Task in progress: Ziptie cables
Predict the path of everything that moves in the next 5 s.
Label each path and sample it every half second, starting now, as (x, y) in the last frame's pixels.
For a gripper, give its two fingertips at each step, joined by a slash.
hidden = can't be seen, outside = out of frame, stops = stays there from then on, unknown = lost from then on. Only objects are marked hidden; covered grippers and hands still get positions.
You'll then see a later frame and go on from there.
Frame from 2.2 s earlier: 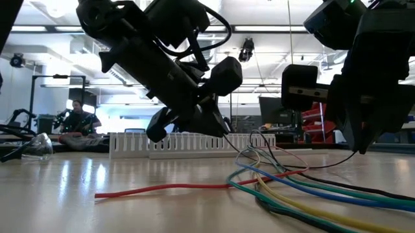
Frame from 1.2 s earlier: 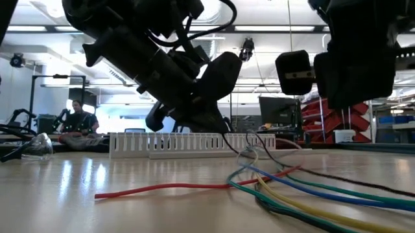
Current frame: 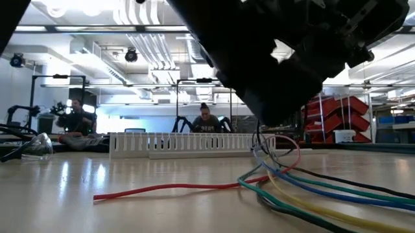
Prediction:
black zip tie: (279, 136) (281, 131) (282, 129) (283, 128) (282, 127) (280, 125) stops
left gripper: (279, 91)/(284, 88) (280, 83)/(285, 80) (284, 80)/(289, 77) (287, 78)/(292, 75) (285, 76)/(290, 74) (281, 76)/(286, 73) stops
right gripper: (293, 67)/(298, 71) (285, 65)/(290, 70) (288, 63)/(293, 68) (289, 63)/(293, 67) (287, 61)/(291, 66) stops

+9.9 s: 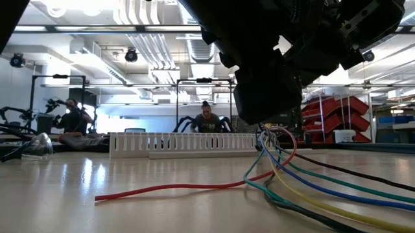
black zip tie: (279, 121) (281, 121) (280, 121) (278, 120) (275, 119) (275, 117) (277, 116) (279, 114) (279, 114) (278, 113) (285, 107)
left gripper: (282, 74)/(287, 71) (281, 74)/(287, 71) (281, 74)/(287, 71) (282, 74)/(287, 71) (282, 73)/(287, 71) (283, 72)/(288, 70) (285, 70)/(291, 67) (289, 65)/(294, 63) (289, 65)/(294, 62) (287, 64)/(292, 61) (284, 65)/(290, 63)
right gripper: (283, 58)/(287, 63) (285, 61)/(290, 65) (284, 59)/(289, 64) (282, 57)/(286, 62) (281, 57)/(285, 62) (282, 57)/(287, 62) (287, 56)/(291, 62) (290, 56)/(295, 61) (291, 54)/(296, 60) (291, 55)/(296, 60) (290, 57)/(294, 63)

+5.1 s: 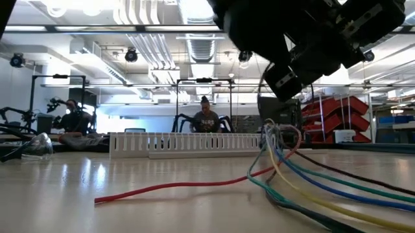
multicolored cable bundle: (287, 166) (291, 169) (292, 168) (292, 169) (292, 169) (290, 166) (288, 162) (288, 161) (288, 163) (269, 179) (256, 181)
black zip tie: (286, 106) (293, 108) (297, 111) (299, 113) (299, 113) (293, 103) (288, 92) (286, 91) (283, 96) (262, 126) (245, 149)
left gripper: (283, 65)/(289, 63) (285, 68)/(290, 65) (294, 93)/(300, 89) (296, 96)/(302, 91) (296, 96)/(302, 91) (286, 82)/(292, 78) (279, 70)/(285, 67) (278, 70)/(283, 66) (274, 71)/(280, 68) (262, 107)/(268, 103) (254, 142)/(260, 138)
right gripper: (289, 57)/(293, 63) (288, 57)/(292, 63) (290, 56)/(294, 63) (291, 58)/(295, 64) (291, 58)/(295, 64) (290, 57)/(293, 64) (287, 55)/(291, 61) (284, 55)/(288, 61) (282, 57)/(286, 62) (275, 78)/(279, 83) (271, 106)/(275, 110)

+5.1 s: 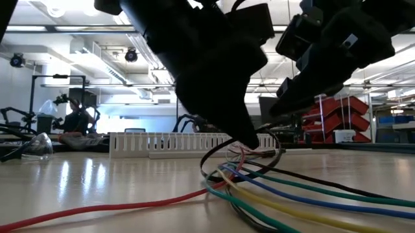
multicolored cable bundle: (253, 181) (295, 168) (308, 126) (320, 83) (308, 136) (302, 170) (303, 170) (304, 163) (288, 164) (239, 168) (241, 169)
black zip tie: (241, 154) (271, 123) hidden hidden (279, 118) (257, 147) (254, 136) (257, 113) (242, 110) (224, 111) (241, 113)
left gripper: (252, 150)/(259, 145) (285, 96)/(292, 91) outside outside (301, 94)/(307, 89) (261, 133)/(270, 128) (255, 125)/(262, 120) (259, 103)/(265, 98) (241, 102)/(246, 98) (232, 102)/(237, 98) (245, 101)/(250, 97)
right gripper: (270, 111)/(274, 116) (270, 111)/(275, 116) (271, 107)/(275, 113) (271, 104)/(275, 109) (294, 103)/(302, 107) (323, 149)/(334, 151) (324, 130)/(334, 133) (320, 91)/(326, 97) (290, 154)/(312, 162) (266, 158)/(285, 166) (269, 157)/(284, 163)

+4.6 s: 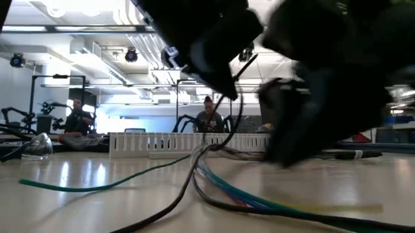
multicolored cable bundle: (230, 168) (244, 170) (258, 171) (265, 172) (266, 174) (267, 175) (266, 170) (267, 167) (268, 169) (270, 177) (272, 183)
black zip tie: (222, 111) (245, 113) (268, 115) (281, 116) (283, 117) (285, 119) (288, 114) (291, 111) (292, 114) (292, 120) (292, 124)
white duct cover strip: (230, 154) (226, 155) (223, 155) stops
left gripper: (232, 101)/(237, 97) (248, 101)/(253, 97) (263, 101)/(269, 97) (273, 102)/(279, 97) (276, 101)/(283, 97) (278, 101)/(285, 96) (288, 100)/(295, 94) (294, 99)/(300, 93) (291, 101)/(298, 95) (284, 105)/(291, 99) (278, 109)/(285, 102)
right gripper: (266, 160)/(285, 167) (270, 156)/(284, 162) (273, 152)/(283, 156) (272, 145)/(278, 150) (264, 134)/(270, 138) (248, 138)/(253, 141) (263, 152)/(271, 155) (278, 159)/(288, 161) (280, 142)/(290, 145) (287, 100)/(297, 105) (292, 66)/(302, 73)

